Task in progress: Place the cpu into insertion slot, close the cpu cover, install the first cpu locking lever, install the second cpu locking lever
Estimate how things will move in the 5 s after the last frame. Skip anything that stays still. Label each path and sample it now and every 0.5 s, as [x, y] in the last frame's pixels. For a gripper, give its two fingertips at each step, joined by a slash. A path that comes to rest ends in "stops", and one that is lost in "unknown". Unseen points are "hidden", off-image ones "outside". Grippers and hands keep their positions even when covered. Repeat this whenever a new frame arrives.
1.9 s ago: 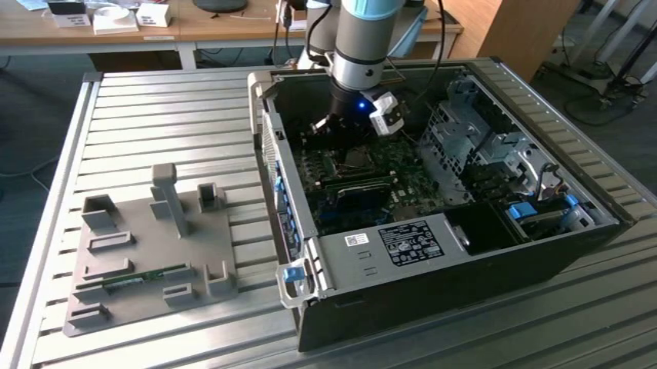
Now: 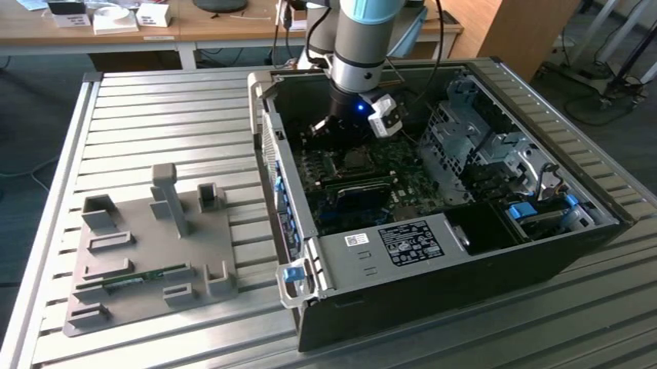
gripper: [340, 161]/[340, 161] [340, 162]/[340, 162] [340, 162]/[340, 162] [341, 161]/[340, 161] [341, 159]/[341, 159] [341, 157]/[341, 157] [341, 157]/[341, 157] [342, 155]/[341, 155] [343, 155]/[342, 155] [348, 154]/[348, 154] [352, 153]/[352, 154]

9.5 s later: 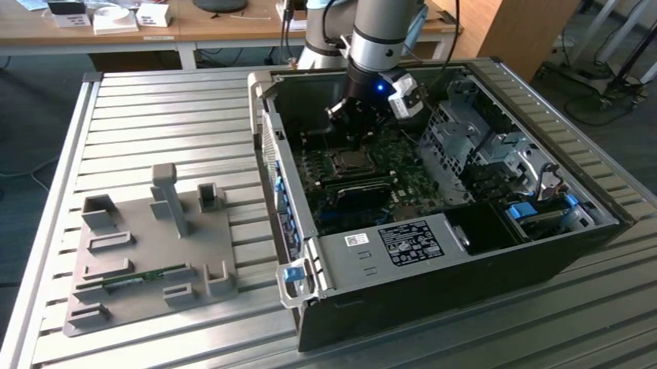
gripper: [355, 147]/[355, 147] [353, 147]/[353, 147] [350, 148]/[350, 148] [350, 145]/[350, 145] [351, 143]/[351, 143] [348, 143]/[347, 143] [339, 145]/[339, 145] [333, 146]/[333, 146] [331, 145]/[331, 145] [330, 142]/[330, 143] [327, 142]/[327, 142]

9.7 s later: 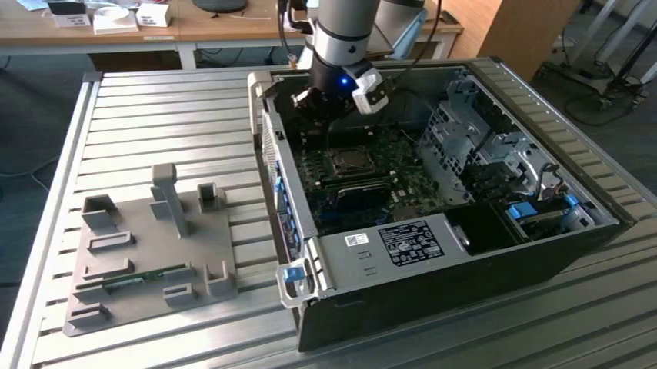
second metal CPU locking lever: [330, 134] [332, 134] [337, 136] [344, 138] stops
gripper: [325, 131]/[325, 131] [328, 131]/[328, 131] [332, 130]/[331, 131] [332, 130]/[332, 130] [337, 130]/[337, 130] [341, 129]/[341, 130] stops

